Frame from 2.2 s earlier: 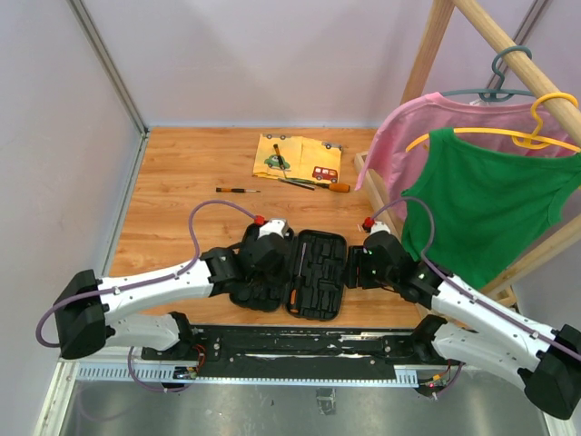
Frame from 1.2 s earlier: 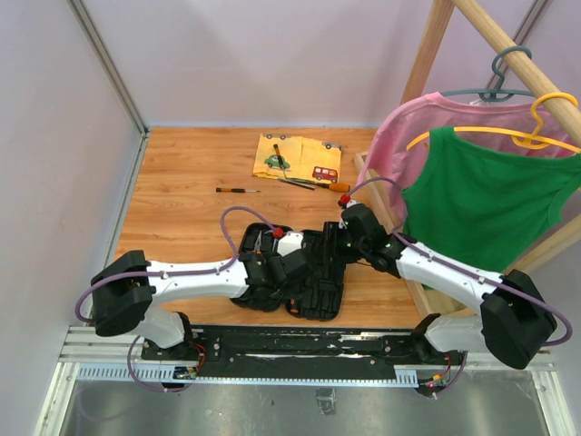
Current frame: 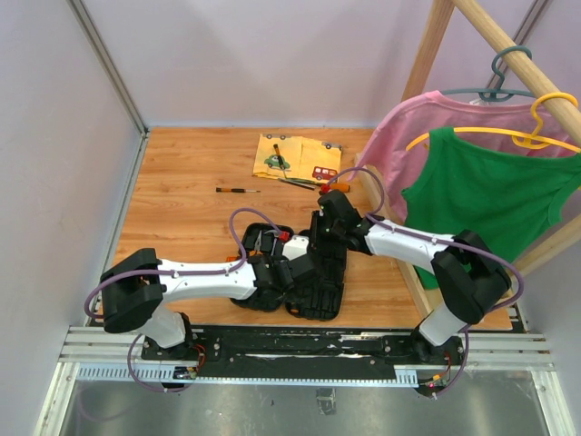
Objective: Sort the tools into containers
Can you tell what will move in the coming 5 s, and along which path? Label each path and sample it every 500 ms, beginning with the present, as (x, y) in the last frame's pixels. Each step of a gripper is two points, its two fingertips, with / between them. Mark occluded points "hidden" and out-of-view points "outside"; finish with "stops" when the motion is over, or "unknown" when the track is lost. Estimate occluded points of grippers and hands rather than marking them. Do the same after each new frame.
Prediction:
robot's left gripper: (293, 292)/(300, 293) (294, 292)/(300, 293) (294, 292)/(300, 293) (294, 292)/(301, 293) (295, 292)/(301, 293) (296, 291)/(302, 292) (296, 292)/(302, 293) (298, 290)/(304, 291) (300, 286)/(307, 288) (278, 259)/(289, 261) (251, 253)/(263, 254)
robot's right gripper: (305, 245)/(308, 245) (305, 247)/(307, 247) (305, 245)/(306, 245) (306, 245)/(306, 245) (306, 247)/(307, 247) (305, 248)/(306, 248) (304, 248)/(305, 248) (302, 244)/(303, 244) (307, 249)/(318, 248) (331, 256)/(345, 254) (341, 286)/(355, 286)

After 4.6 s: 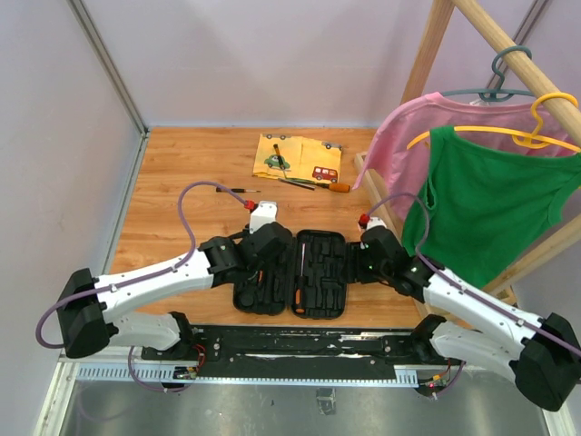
black tool case: (290, 272) (290, 272) (282, 269) (278, 267) stops
large orange-handled screwdriver: (323, 185) (323, 185) (323, 185) (323, 185) (323, 185) (323, 185) (323, 185) (324, 185) (324, 183) (326, 184) (340, 200)
robot's left gripper: (264, 252)/(276, 253) (245, 257)/(257, 258) (233, 255)/(248, 254) (224, 237)/(242, 237) stops
robot's right gripper: (342, 272)/(357, 270) (336, 288)/(350, 289) (320, 276)/(333, 276) (330, 254)/(346, 249) (329, 227)/(348, 216) (328, 193)/(344, 182) (324, 190)/(336, 180) (330, 194)/(341, 183) (331, 192)/(341, 181) (334, 191)/(339, 185) (347, 211)/(352, 206)

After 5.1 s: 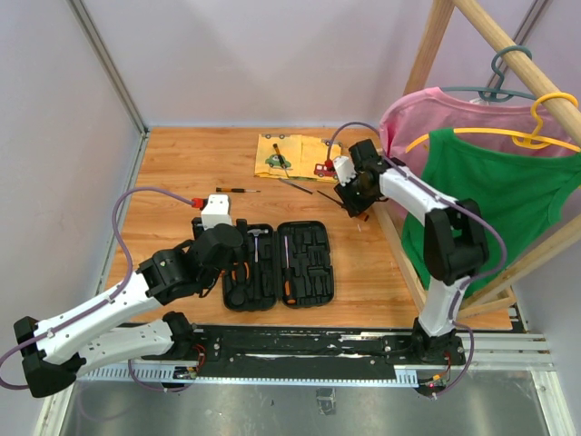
large orange-handled screwdriver: (345, 206) (344, 214) (323, 219) (311, 247) (301, 270) (300, 273) (302, 272) (305, 268) stops
robot's right gripper: (350, 214)/(356, 210) (347, 226)/(353, 223) (327, 232)/(332, 225) (315, 252)/(313, 242) (313, 264)/(309, 256) (317, 270)/(309, 259) (315, 268)/(305, 252) (308, 269)/(310, 251) (306, 255)/(320, 251) (308, 246)/(322, 255) (308, 252)/(320, 264)

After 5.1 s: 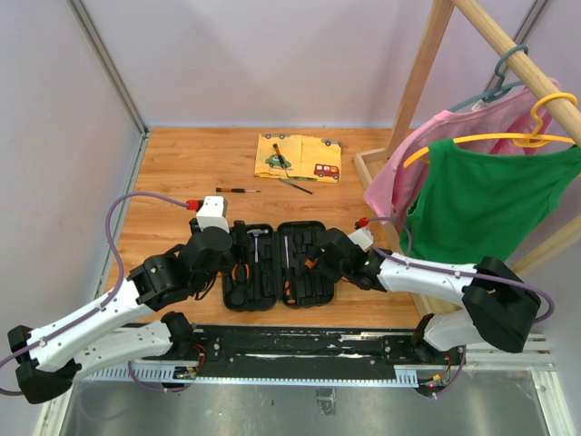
large orange-handled screwdriver: (306, 267) (306, 267) (306, 257) (302, 243) (299, 246) stops
robot's left gripper: (223, 237)/(249, 238) (223, 237)/(250, 238) (223, 237)/(250, 238) (224, 237)/(250, 238) (224, 237)/(250, 238) (224, 237)/(251, 238) (224, 237)/(251, 239) (224, 237)/(251, 239) (224, 237)/(251, 239) (227, 237)/(257, 238) (259, 234)/(285, 237)
robot's right gripper: (307, 254)/(320, 266) (306, 260)/(311, 265) (309, 245)/(315, 248) (298, 235)/(305, 234) (295, 239)/(302, 239) (293, 244)/(300, 243) (293, 237)/(303, 237) (294, 231)/(310, 230) (315, 225)/(345, 215) (346, 238)/(377, 234) (336, 246)/(358, 242)

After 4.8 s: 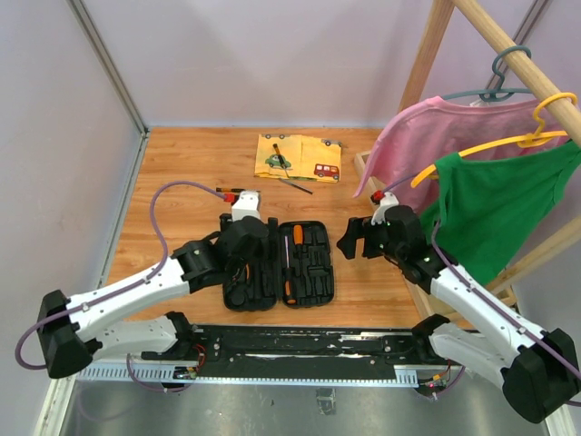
robot's left gripper: (246, 237)/(277, 239) (279, 228)/(296, 229) (289, 235)/(300, 235) (294, 236)/(303, 237) (294, 237)/(302, 238) (295, 236)/(303, 236) stops
robot's right gripper: (339, 243)/(364, 238) (322, 261)/(338, 257) (317, 264)/(332, 262) (316, 266)/(331, 265) (311, 267)/(324, 265) (307, 275)/(313, 274) (304, 273)/(306, 273) stops

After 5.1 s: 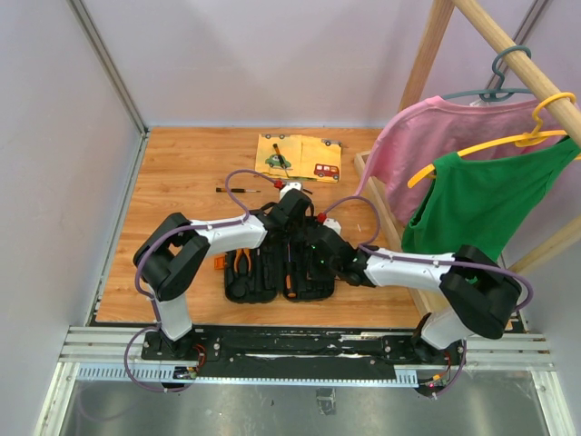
robot's left gripper: (297, 233)/(304, 233) (297, 233)/(304, 233) (291, 233)/(305, 234) (283, 220)/(300, 221) (255, 231)/(275, 232) (240, 230)/(261, 229) (228, 207)/(253, 205) (222, 186)/(248, 182) (222, 169)/(246, 165) (226, 176)/(249, 173) (229, 183)/(253, 180)
robot's right gripper: (305, 272)/(305, 272) (305, 269)/(314, 266) (336, 268)/(349, 266) (340, 273)/(353, 271) (327, 286)/(340, 283) (340, 278)/(351, 277) (340, 278)/(353, 276) (338, 282)/(351, 278) (339, 287)/(352, 282) stops

